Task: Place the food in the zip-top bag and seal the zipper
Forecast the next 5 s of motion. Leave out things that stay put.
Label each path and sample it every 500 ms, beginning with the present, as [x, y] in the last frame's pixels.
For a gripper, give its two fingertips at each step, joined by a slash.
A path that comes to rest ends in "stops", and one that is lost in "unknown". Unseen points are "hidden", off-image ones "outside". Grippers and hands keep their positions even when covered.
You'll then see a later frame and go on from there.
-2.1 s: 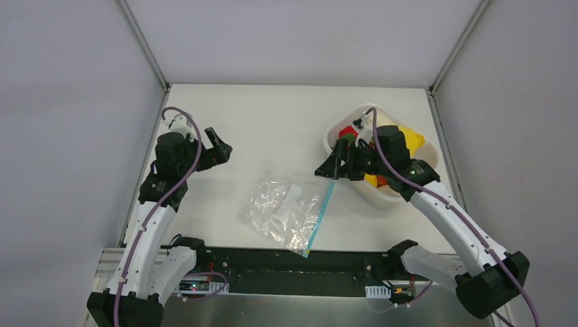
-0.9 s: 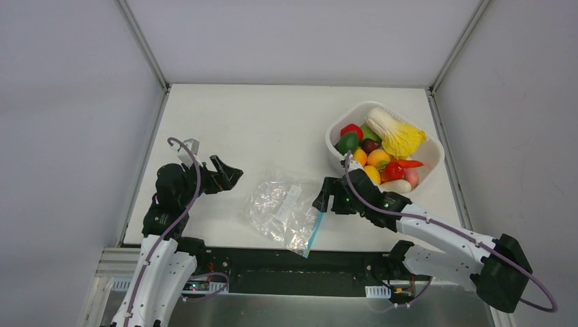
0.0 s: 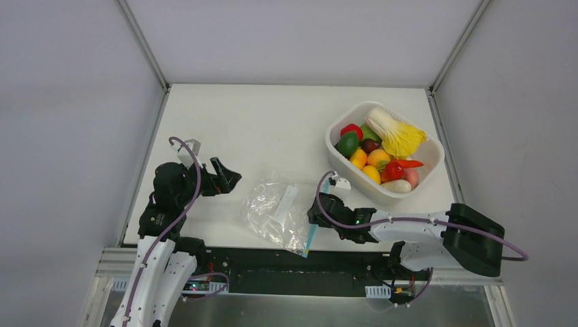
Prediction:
clear zip-top bag with blue zipper: [285, 211] [275, 212] [272, 213] [270, 213] [267, 214] [265, 214] [265, 212] [267, 211] [274, 206] [279, 203] [280, 198]
robot's left gripper: [220, 175]/[240, 173] [220, 177]/[240, 175] [226, 189]/[247, 189] [231, 197]/[246, 197] [238, 199]/[244, 198] [241, 199]/[241, 199] [242, 198]/[242, 198] [251, 193]/[251, 193] [256, 188]/[256, 188] stops
robot's right gripper: [309, 212]/[319, 214] [311, 210]/[311, 210] [309, 197]/[318, 198] [303, 194]/[312, 195] [298, 192]/[306, 193] [297, 190]/[304, 191] [298, 193]/[303, 194] [294, 202]/[302, 199] [295, 216]/[303, 209] [295, 230]/[303, 223] [297, 222]/[305, 218]

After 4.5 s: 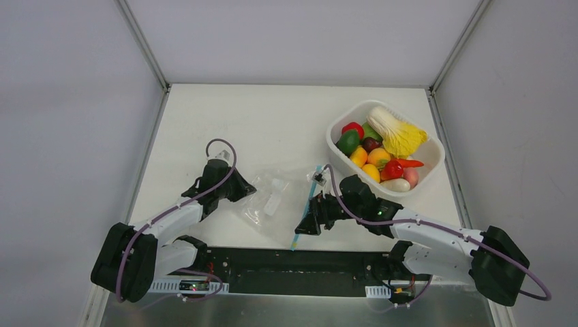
clear zip-top bag with blue zipper: [279, 202] [280, 198] [280, 195] [280, 191] [282, 187] stops
robot's left gripper: [256, 188]/[256, 188] [255, 187]/[255, 187] [254, 186]/[254, 186] [255, 184]/[255, 184] [253, 187]/[253, 187] [250, 192]/[250, 192] [250, 192]/[250, 192] [251, 191]/[251, 191] [241, 187]/[255, 182] [253, 164]/[269, 162] [281, 168]/[298, 170]
robot's right gripper: [295, 230]/[303, 223] [297, 221]/[306, 217] [301, 213]/[309, 212] [299, 209]/[305, 208] [307, 204]/[315, 205] [314, 196]/[321, 197] [308, 196]/[313, 197] [302, 200]/[305, 201] [304, 194]/[304, 194] [298, 199]/[298, 199] [296, 198]/[296, 198]

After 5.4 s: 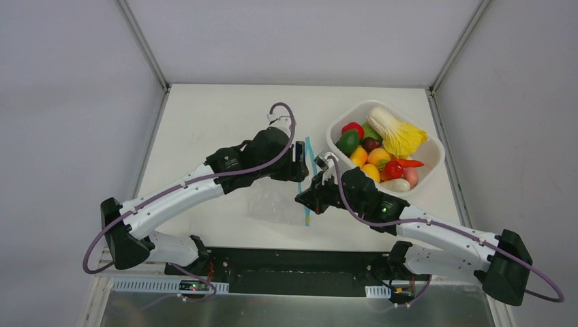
clear zip-top bag with blue zipper: [281, 186] [283, 187] [281, 193] [275, 189] [272, 190] [270, 191] [272, 192] [273, 195] [276, 195] [278, 191] [277, 189]
robot's left gripper: [291, 169]/[308, 172] [293, 171]/[307, 174] [298, 174]/[298, 174] [293, 172]/[293, 172] [293, 174]/[293, 174] [293, 177]/[293, 177] [293, 180]/[293, 180] [288, 180]/[297, 186] [289, 183]/[305, 192] [284, 181]/[303, 192] [282, 181]/[296, 189]
robot's right gripper: [295, 198]/[295, 198] [296, 197]/[296, 197] [294, 196]/[295, 196] [301, 190]/[311, 186] [301, 182]/[312, 183] [311, 167]/[322, 170] [303, 180]/[304, 180] [302, 181]/[302, 181] [304, 177]/[304, 177] [305, 172]/[305, 172] [305, 172]/[305, 172]

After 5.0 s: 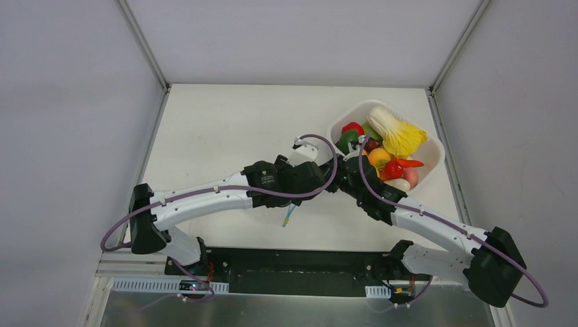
clear zip-top bag with blue zipper: [277, 189] [275, 184] [275, 185] [273, 186] [270, 188] [266, 188] stops
robot's left gripper: [281, 182]/[296, 189] [282, 184]/[282, 184] [277, 182]/[277, 182] [275, 183]/[278, 183] [269, 184]/[269, 184] [265, 181]/[265, 181] [266, 182]/[266, 182] [267, 182]/[267, 182] [268, 182]/[268, 182] stops
robot's right gripper: [305, 172]/[305, 172] [307, 178]/[307, 178] [304, 183]/[304, 183] [299, 185]/[299, 185] [306, 185]/[306, 185] [301, 186]/[306, 187] [316, 156]/[331, 158] [352, 134]/[369, 145] [342, 134]/[357, 144] [348, 134]/[359, 141] [339, 136]/[347, 143]

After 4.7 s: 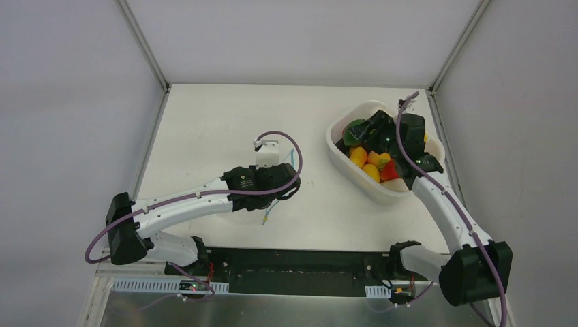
green avocado: [355, 133] [323, 151] [305, 167] [294, 180] hidden hidden hidden hidden hidden hidden hidden
small red pepper: [392, 170] hidden [392, 170] [392, 170] [392, 170] [392, 170] [392, 170] [391, 170] [389, 171] [380, 160] [347, 165]
robot's right gripper: [351, 129]/[361, 136] [321, 147]/[327, 152] [297, 166]/[305, 169] [291, 172]/[303, 173] [293, 170]/[307, 169] [355, 139]/[379, 148] [390, 152]/[414, 168] [386, 158]/[407, 172] [386, 163]/[398, 171] [388, 151]/[400, 159] [348, 145]/[355, 152]

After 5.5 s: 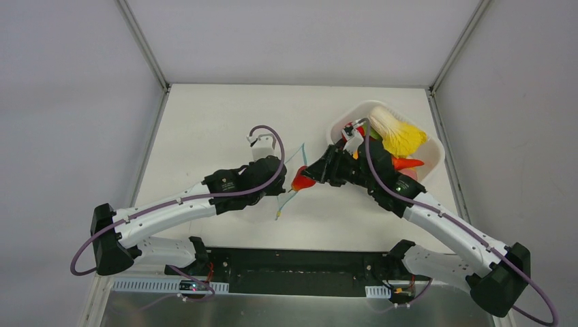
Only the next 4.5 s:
small red pepper: [303, 179] [294, 181] [286, 189] [282, 193] [281, 194] stops
robot's left gripper: [282, 179]/[282, 179] [284, 177]/[284, 177] [278, 171]/[278, 171] [275, 174]/[275, 174] [270, 177]/[270, 177] [271, 178]/[271, 178] [273, 180]/[273, 180] [275, 182]/[275, 182] [275, 183]/[275, 183] [278, 179]/[278, 179]
robot's right gripper: [303, 171]/[312, 173] [293, 167]/[308, 166] [297, 166]/[314, 161] [346, 126]/[371, 132] [378, 142]/[401, 155] [354, 131]/[374, 141] [343, 133]/[364, 130] [342, 138]/[362, 131] [346, 129]/[363, 125] [349, 131]/[366, 132]

